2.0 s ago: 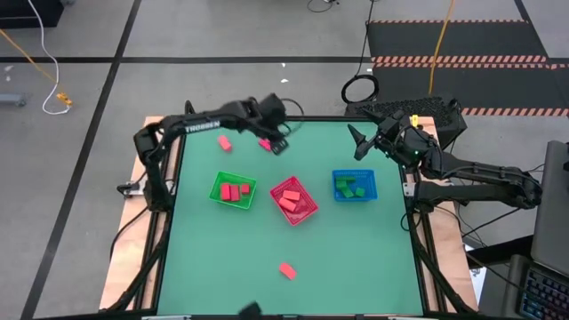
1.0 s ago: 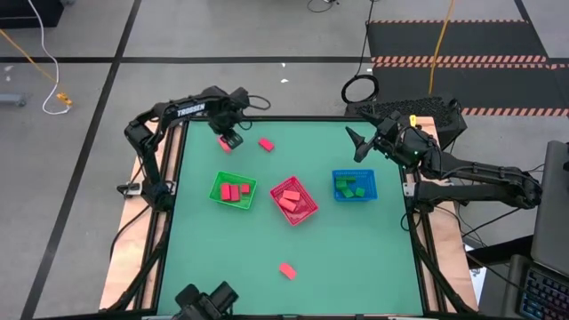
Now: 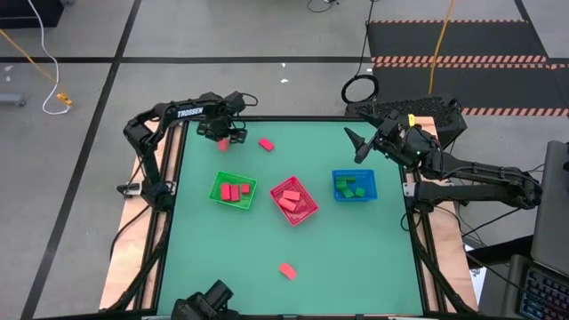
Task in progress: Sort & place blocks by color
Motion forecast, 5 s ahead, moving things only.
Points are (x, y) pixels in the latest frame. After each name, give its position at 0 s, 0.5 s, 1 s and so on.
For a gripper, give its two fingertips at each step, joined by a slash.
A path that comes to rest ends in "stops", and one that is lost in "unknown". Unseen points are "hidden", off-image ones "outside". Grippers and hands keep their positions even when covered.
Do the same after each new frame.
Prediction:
pink block: (224, 143) (222, 144) (222, 145) (264, 140) (284, 176) (286, 183) stops
robot's left gripper: (218, 142)/(231, 144) (217, 143)/(228, 146) (222, 145)/(227, 148) (256, 144)/(260, 148) (283, 177)/(286, 183) (283, 178)/(287, 186) (279, 157)/(284, 164) (260, 130)/(265, 138) (261, 122)/(264, 128) (268, 128)/(270, 134) (266, 134)/(267, 141)
robot's right gripper: (346, 127)/(359, 112) (343, 124)/(356, 110) (338, 123)/(352, 108) (338, 122)/(352, 108) (339, 122)/(352, 107) (339, 122)/(352, 108) (339, 122)/(352, 108) (339, 122)/(352, 108) (333, 120)/(347, 106) (328, 117)/(342, 103) (327, 119)/(341, 104)

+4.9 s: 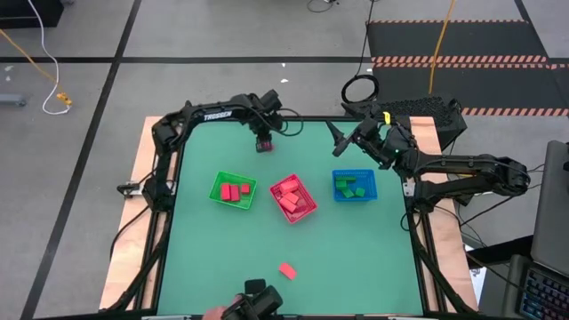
red block: (266, 144) (266, 144) (266, 144) (266, 144) (267, 145) (269, 145) (270, 146) (269, 146) (264, 138) (260, 131) hidden
robot's left gripper: (267, 133)/(268, 139) (266, 140)/(265, 146) (263, 135)/(261, 146) (266, 135)/(263, 148) (267, 138)/(265, 147) (261, 144)/(260, 153) (266, 144)/(264, 153) (268, 145)/(267, 150) (257, 137)/(258, 143) (247, 132)/(249, 138) (227, 172)/(230, 177)

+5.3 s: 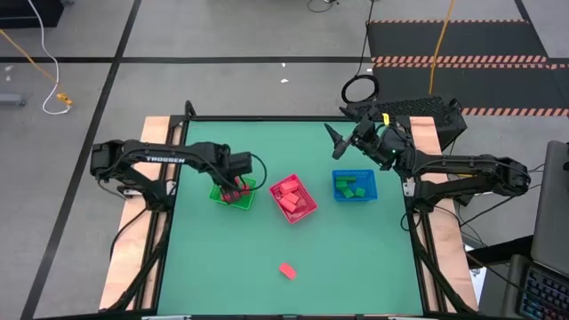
robot's left gripper: (228, 180)/(231, 187) (245, 164)/(252, 183) (258, 143)/(265, 160) (252, 140)/(260, 155) (236, 141)/(244, 155) (233, 157)/(240, 171) (236, 167)/(241, 183) (235, 173)/(240, 188) stops
robot's right gripper: (325, 122)/(339, 108) (326, 122)/(340, 107) (314, 145)/(321, 128) (290, 198)/(294, 178) (272, 232)/(278, 212) (278, 258)/(282, 239) (280, 277)/(285, 260) (281, 280)/(286, 264) (295, 278)/(298, 263) (305, 269)/(308, 259) (305, 263)/(306, 259)

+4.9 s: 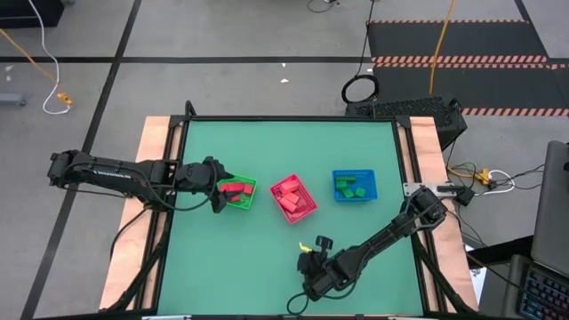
pink block: hidden hidden (316, 264) (314, 263) (306, 241) (301, 212) (302, 205) stops
robot's left gripper: (234, 177)/(239, 193) (234, 177)/(239, 193) (234, 179)/(239, 195) (235, 178)/(239, 194) (235, 178)/(239, 194) (235, 176)/(240, 192) (235, 176)/(239, 192) (246, 170)/(250, 187) (235, 172)/(237, 184) (224, 179)/(224, 179) (220, 185)/(220, 185)
robot's right gripper: (306, 264)/(307, 261) (304, 265)/(308, 252) (316, 269)/(324, 254) (314, 264)/(317, 257) (303, 240)/(305, 233) (290, 201)/(293, 195) (289, 202)/(296, 191) (296, 184)/(301, 171) (322, 173)/(325, 165) (341, 176)/(341, 175) (350, 182)/(350, 182)

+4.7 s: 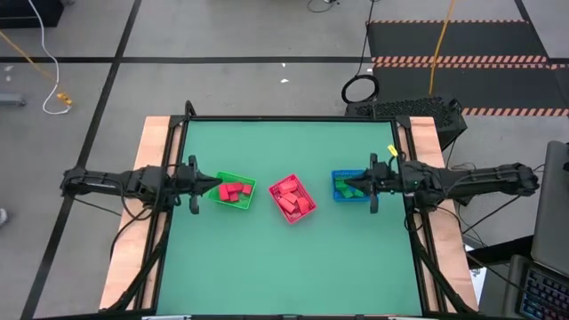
robot's right gripper: (344, 181)/(344, 181) (353, 188)/(353, 188) stops

